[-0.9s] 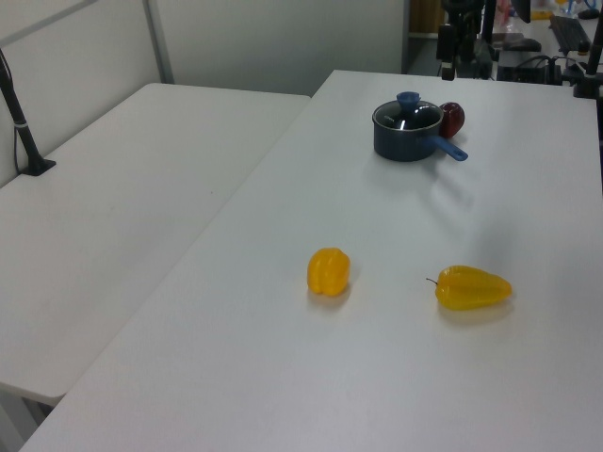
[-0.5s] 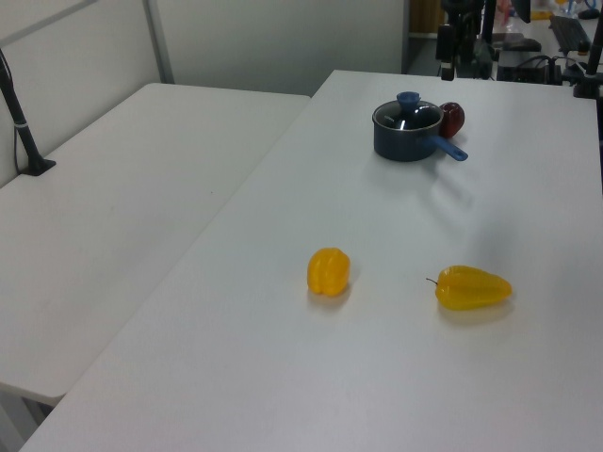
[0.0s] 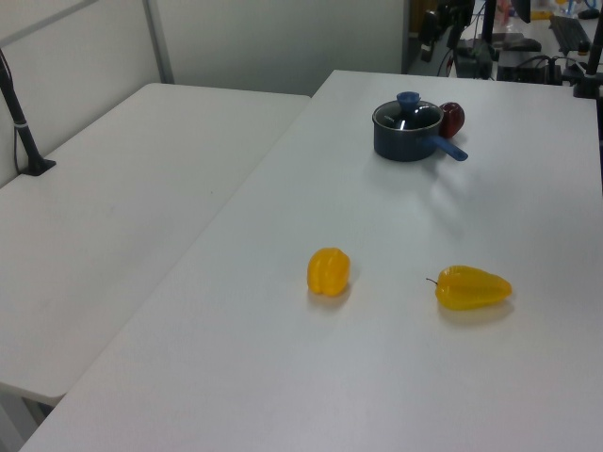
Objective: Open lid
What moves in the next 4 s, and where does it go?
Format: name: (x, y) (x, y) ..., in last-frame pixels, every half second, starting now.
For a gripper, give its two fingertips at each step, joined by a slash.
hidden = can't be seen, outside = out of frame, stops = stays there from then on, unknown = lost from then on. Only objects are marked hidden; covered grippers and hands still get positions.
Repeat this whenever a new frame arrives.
glass lid with blue knob: (408, 112) (408, 112) (408, 112) (407, 111) (402, 105) (379, 137) (365, 185) (359, 205) (355, 212)
gripper: (449, 48)/(425, 60) (431, 72)/(406, 82) (424, 92)/(400, 101) (421, 95)/(401, 105) (416, 90)/(400, 98) (383, 119)/(366, 128) (375, 170)/(359, 180) (361, 191)/(347, 203) (387, 155)/(367, 175)

